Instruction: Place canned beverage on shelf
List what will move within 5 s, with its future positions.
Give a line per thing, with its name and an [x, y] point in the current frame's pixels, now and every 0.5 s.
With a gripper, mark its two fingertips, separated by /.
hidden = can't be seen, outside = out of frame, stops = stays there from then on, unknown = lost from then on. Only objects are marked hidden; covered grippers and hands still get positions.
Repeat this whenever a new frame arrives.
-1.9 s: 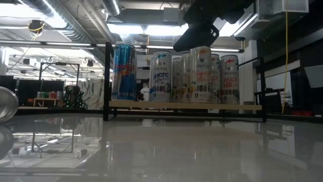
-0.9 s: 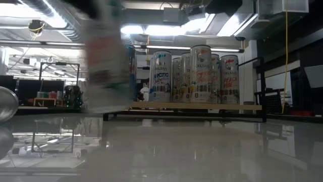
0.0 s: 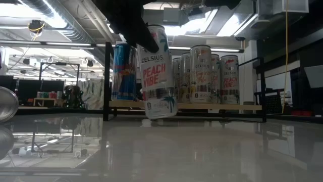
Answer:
white Celsius Peach Vibe can: [157, 72] [156, 79] [156, 80] [156, 80] [156, 80] [156, 80] [156, 80] [156, 80] [156, 80] [197, 53] [233, 33]
robot's left gripper: [158, 59]/[156, 54] [159, 62]/[157, 57] [159, 62]/[158, 56] [161, 57]/[160, 50] [156, 19]/[156, 4] outside outside outside outside outside outside
robot's right gripper: outside/[206, 4] outside/[205, 3] outside/[205, 3] outside/[205, 3] outside outside [149, 5]/[150, 28] [146, 29]/[148, 46] [146, 42]/[148, 55] [163, 28]/[160, 43] outside/[219, 4]

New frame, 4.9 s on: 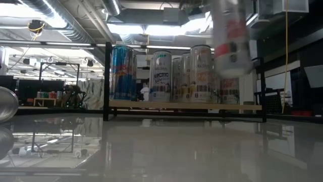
white Celsius Peach Vibe can: [230, 32] [242, 37] [248, 46] [246, 62] [247, 76] [245, 76] stops
robot's right gripper: outside/[208, 9] outside/[238, 14] [240, 23]/[235, 32] [238, 38]/[234, 45] [237, 54]/[234, 59] stops

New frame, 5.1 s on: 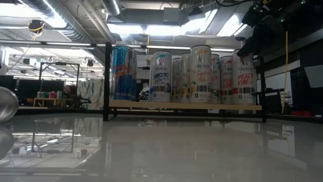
white and blue Celsius Arctic Vibe can: [4, 105] [4, 105] [4, 105] [4, 105] [4, 105] [4, 105] [4, 105] [4, 105] [8, 105] [18, 106] [28, 106]
robot's left gripper: outside outside outside [106, 8]/outside [53, 36]/[46, 19] [34, 48]/[1, 37] [7, 62]/outside outside [2, 95]/outside [13, 100]/outside [27, 103]/outside
robot's right gripper: [236, 55]/[232, 60] [234, 47]/[230, 54] [234, 18]/[227, 35] outside/[225, 20] outside/[227, 17] outside/[218, 19] outside/[213, 28] stops

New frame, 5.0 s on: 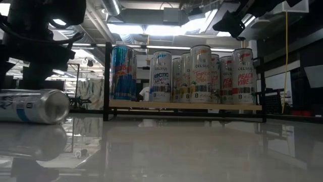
white and blue Celsius Arctic Vibe can: [28, 106] [32, 106] [33, 106] [35, 106] [36, 104] [34, 91] [31, 78] [26, 56] [21, 34] hidden hidden
robot's left gripper: [27, 103]/outside [32, 104]/[3, 105] [32, 104]/outside [28, 102]/outside [20, 107]/outside [15, 110]/outside [9, 75]/outside outside outside outside outside
robot's right gripper: outside/[213, 28] outside/[213, 28] outside/[213, 28] outside/[213, 28] outside/[213, 28] outside/[213, 28] outside/[213, 28] outside/[197, 18] outside/[188, 14] outside/[194, 6] outside/[194, 8]

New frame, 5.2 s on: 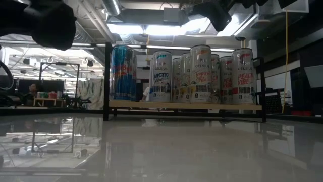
robot's right gripper: outside/[194, 8] outside/[194, 8] outside/[194, 8] outside/[194, 8] outside/[195, 9] outside/[197, 14] stops

